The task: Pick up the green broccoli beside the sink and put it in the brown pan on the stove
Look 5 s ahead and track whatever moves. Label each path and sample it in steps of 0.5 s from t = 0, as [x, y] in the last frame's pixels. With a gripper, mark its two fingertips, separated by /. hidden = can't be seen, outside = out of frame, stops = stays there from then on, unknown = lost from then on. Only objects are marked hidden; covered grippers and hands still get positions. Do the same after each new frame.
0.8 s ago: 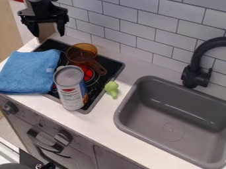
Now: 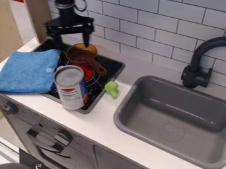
green broccoli: [112, 89] [112, 89] [112, 89] [112, 89] [113, 90] [114, 91] [118, 82] [113, 64] [97, 48] [87, 48] [78, 51]
black robot gripper: [61, 49]/[87, 47] [86, 57]/[111, 54] [102, 67]/[125, 62] [105, 82]/[124, 72] [107, 95]/[122, 82] [110, 101]/[121, 89] [116, 90]/[126, 80] [111, 73]/[121, 63] [96, 56]/[106, 46] [84, 55]/[94, 45] [75, 53]/[85, 43]

